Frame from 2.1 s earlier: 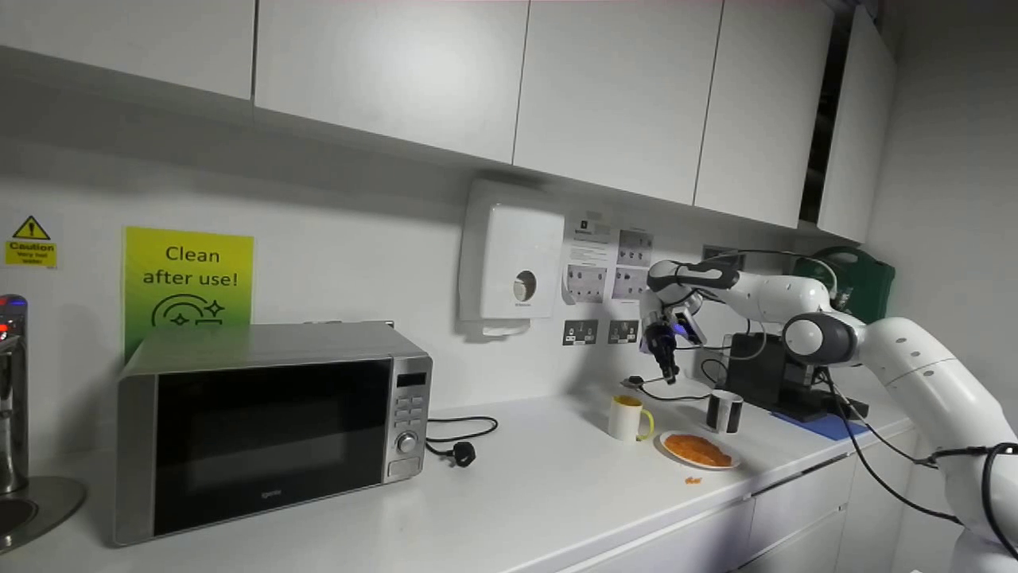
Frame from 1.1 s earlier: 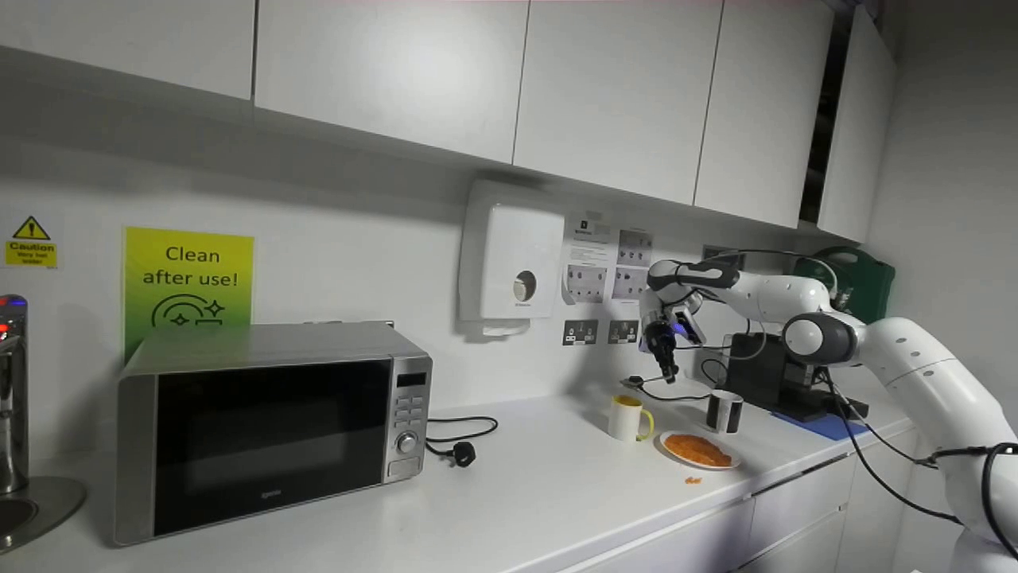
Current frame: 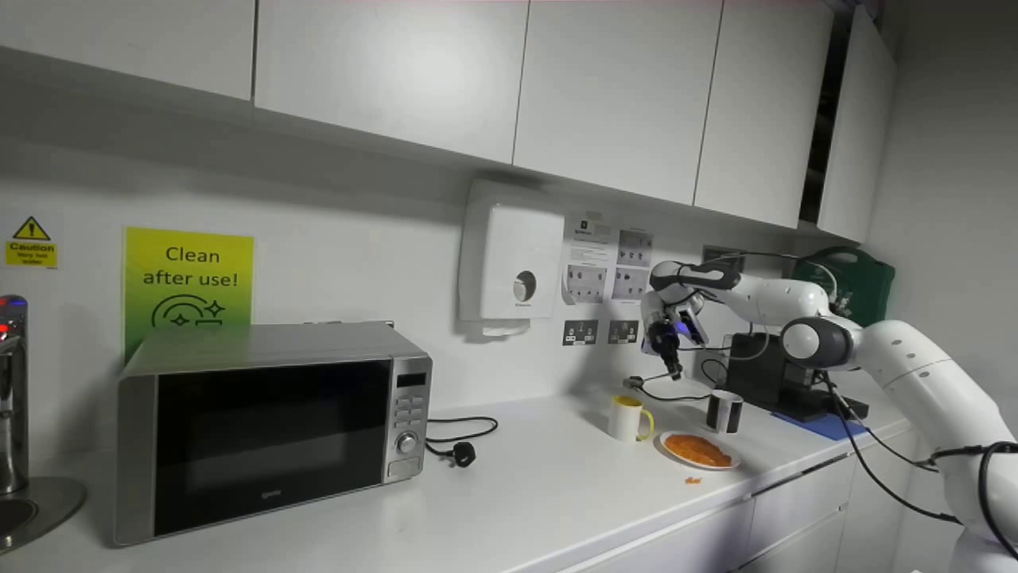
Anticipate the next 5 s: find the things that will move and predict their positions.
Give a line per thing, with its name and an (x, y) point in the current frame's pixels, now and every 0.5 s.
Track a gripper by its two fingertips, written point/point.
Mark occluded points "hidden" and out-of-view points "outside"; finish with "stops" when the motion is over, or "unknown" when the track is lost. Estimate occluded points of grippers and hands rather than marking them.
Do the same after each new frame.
metal spoon: (647, 379) (647, 378) (647, 377) (647, 375) (648, 370) (658, 368) (682, 375) (712, 387) (743, 398) (756, 403) (762, 406)
gripper: (676, 381)/(674, 378) (674, 383)/(672, 380) (673, 380)/(671, 377) (674, 380)/(672, 378) (674, 375)/(672, 374) (683, 372)/(681, 371) (706, 374)/(704, 374) (737, 381)/(736, 382) (769, 398)/(769, 399) (787, 404)/(788, 405) (789, 405)/(790, 406)

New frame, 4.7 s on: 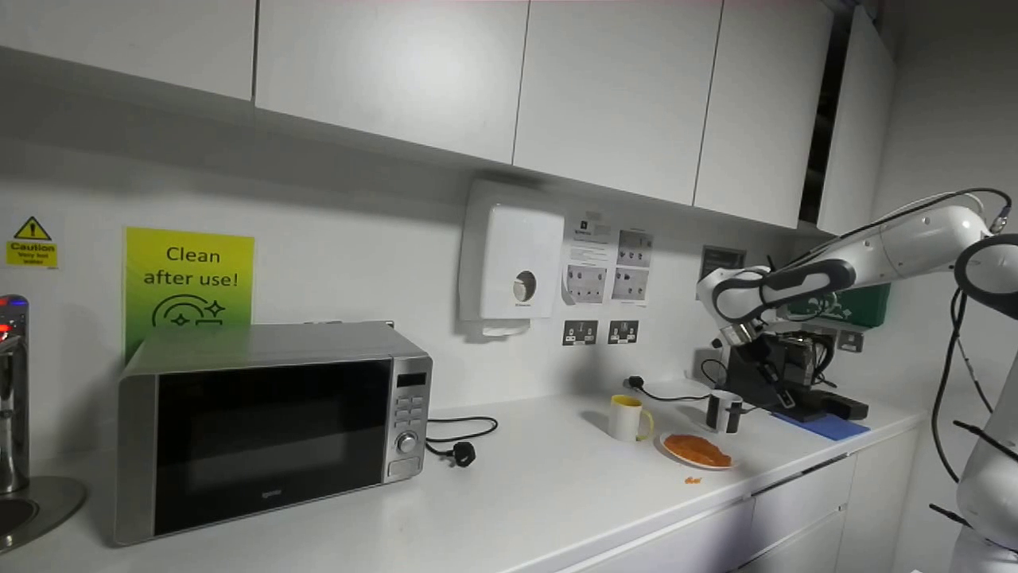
metal spoon: (762, 406) (762, 406) (760, 407) (759, 412) (757, 419) (753, 428) (750, 432) (747, 436) (744, 439) (739, 441) (734, 442)
gripper: (789, 405)/(790, 406) (789, 405)/(790, 406) (789, 407)/(790, 408) (791, 407)/(793, 408) (781, 411)/(783, 413) (779, 418)/(781, 420) (776, 421)/(778, 422) (772, 423)/(775, 424) (769, 425)/(772, 426) (764, 426)/(767, 428) (757, 426)/(760, 427)

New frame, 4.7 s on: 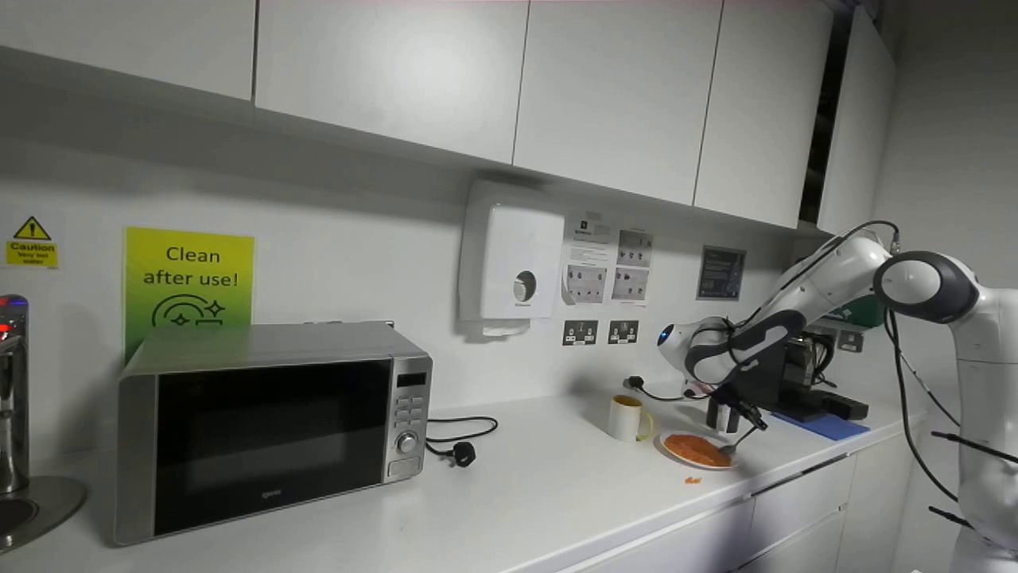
gripper: (761, 426)/(764, 428) (753, 425)/(756, 426) (748, 425)/(751, 426) (745, 425)/(748, 427) (736, 425)/(741, 428) (725, 420)/(742, 430) (721, 408)/(742, 421) (733, 399)/(754, 411) stops

